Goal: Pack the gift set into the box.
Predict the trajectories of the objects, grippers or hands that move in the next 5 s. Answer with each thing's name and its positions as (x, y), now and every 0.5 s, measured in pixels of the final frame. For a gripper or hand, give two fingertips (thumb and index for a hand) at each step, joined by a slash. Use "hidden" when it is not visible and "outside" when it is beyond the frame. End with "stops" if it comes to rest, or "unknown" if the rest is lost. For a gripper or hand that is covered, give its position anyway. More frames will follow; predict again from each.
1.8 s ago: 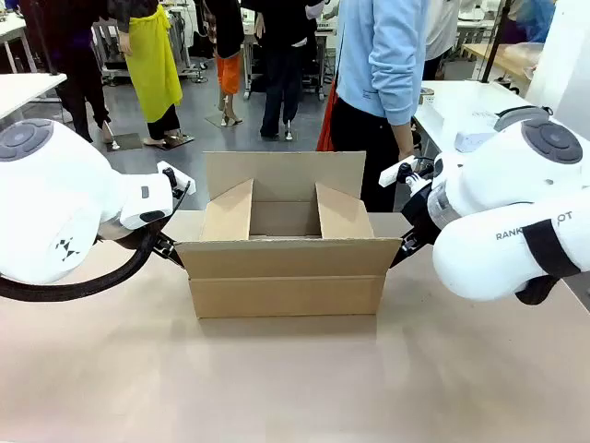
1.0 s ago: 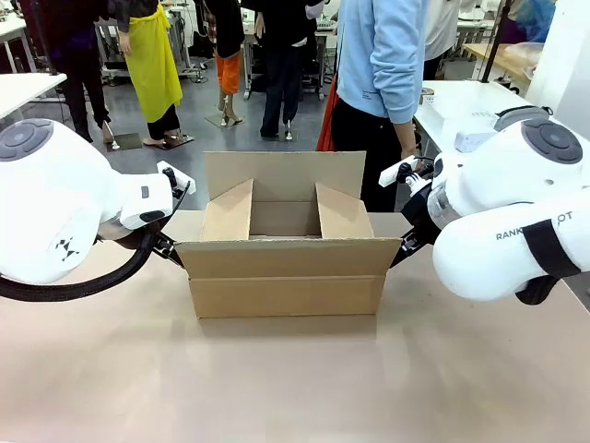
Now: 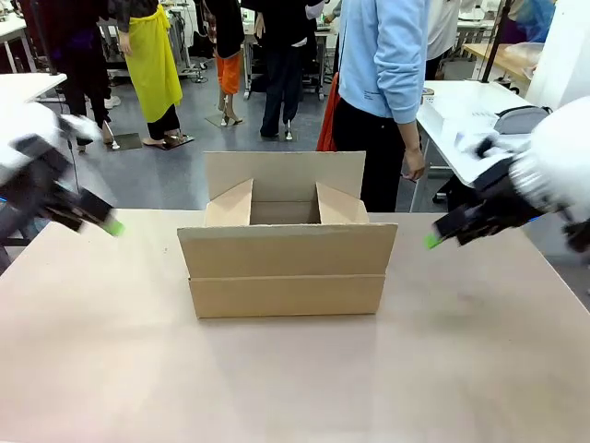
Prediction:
hand on the left: (404, 175)/(411, 180) (403, 176)/(411, 181) (401, 176)/(409, 181) (394, 177)/(402, 181) (389, 178)/(398, 182) outside outside outside outside outside outside
robot's left gripper: (122, 239)/(88, 231) outside outside (63, 148)/(47, 188) (207, 162)/(166, 179) (223, 170)/(179, 183) (251, 197)/(205, 201) (279, 213)/(233, 210) (283, 225)/(239, 222) (269, 238)/(228, 230) (249, 227)/(208, 214)
robot's right gripper: (457, 245)/(425, 247) (580, 192)/(587, 147) (588, 193)/outside (522, 181)/(524, 146) (383, 177)/(381, 176) (367, 165)/(368, 178) (352, 169)/(351, 192) stops

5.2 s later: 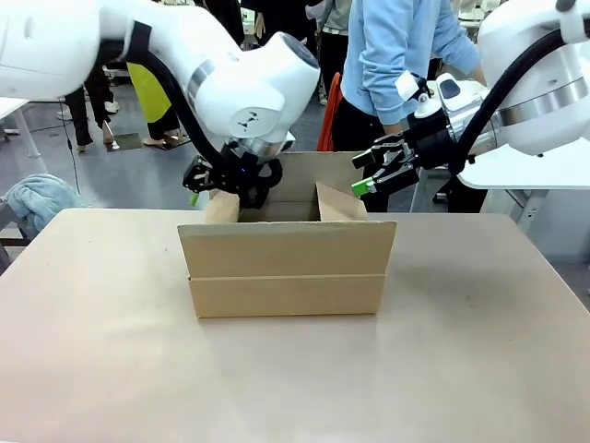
white pen with black cap: (535, 149) (535, 149) (535, 149) (535, 149) (535, 149) (535, 149) (533, 122) (483, 103) hidden hidden hidden
hand on the left: outside outside outside outside outside (383, 180)/(391, 185) (389, 179)/(396, 185) (397, 177)/(404, 182) (397, 176)/(404, 180) (391, 176)/(398, 181) (382, 177)/(388, 182)
hand on the right: outside outside outside outside outside (528, 146)/(537, 147) (529, 124)/(537, 123) (480, 105)/(489, 102) outside outside outside
robot's left gripper: (237, 216)/(195, 203) (199, 197)/(153, 187) (173, 198)/(125, 202) (160, 224)/(124, 243) (166, 223)/(129, 241) stops
robot's right gripper: (353, 166)/(352, 189) (353, 166)/(353, 189) (354, 166)/(353, 189) (354, 166)/(353, 189) (353, 167)/(352, 189) (347, 178)/(334, 198) (348, 176)/(312, 183) (339, 188)/(297, 196) (322, 207)/(275, 210) (329, 217)/(285, 227) (336, 232)/(294, 242)

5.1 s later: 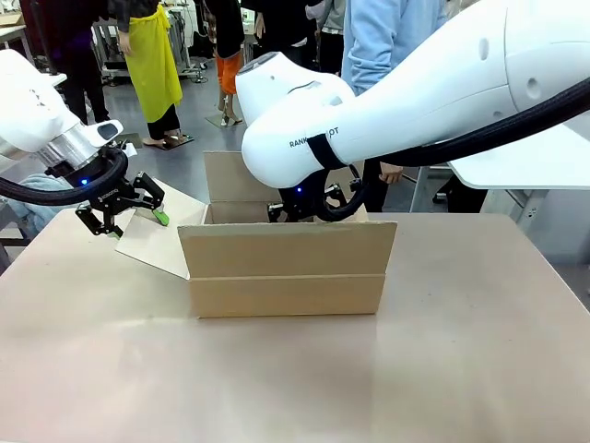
white plastic basket: hidden hidden (458, 114) hidden hidden hidden hidden hidden (437, 143) (429, 155) (410, 142)
gray pencil case: hidden hidden (449, 114) hidden hidden hidden hidden hidden hidden (420, 144) (402, 128)
hand on the left: (380, 177)/(386, 182) (384, 177)/(392, 183) outside outside outside outside outside outside (399, 135)/(400, 153) (387, 141)/(386, 162) (364, 124)/(358, 145)
robot's right gripper: (337, 232)/(296, 243) (369, 215)/(329, 230) (408, 188)/(364, 203) (427, 202)/(381, 209) (439, 241)/(395, 234) (440, 228)/(394, 224) stops

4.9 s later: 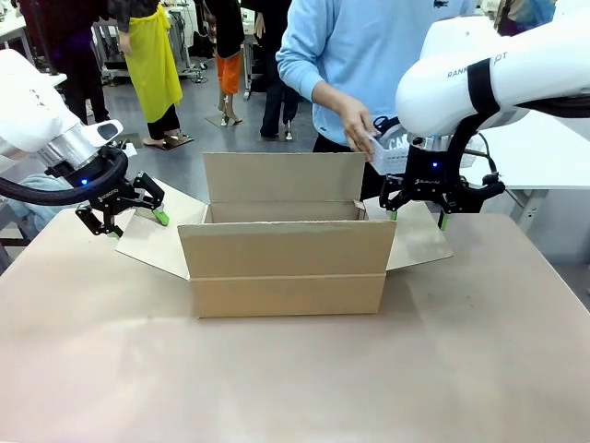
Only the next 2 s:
white plastic basket: (421, 150) (367, 110) (292, 115) (274, 192) (279, 230)
gray pencil case: (413, 137) (360, 95) (293, 100) (273, 179) (277, 219)
white rectangular packet: hidden (383, 111) (317, 120) (301, 185) hidden
hand on the left: (377, 134)/(372, 155) (312, 85)/(301, 103) (224, 91)/(209, 103) (201, 171)/(187, 185) (221, 203)/(200, 217)
hand on the right: outside outside (366, 88)/(379, 110) (344, 156)/(360, 178) (339, 199)/(358, 214)

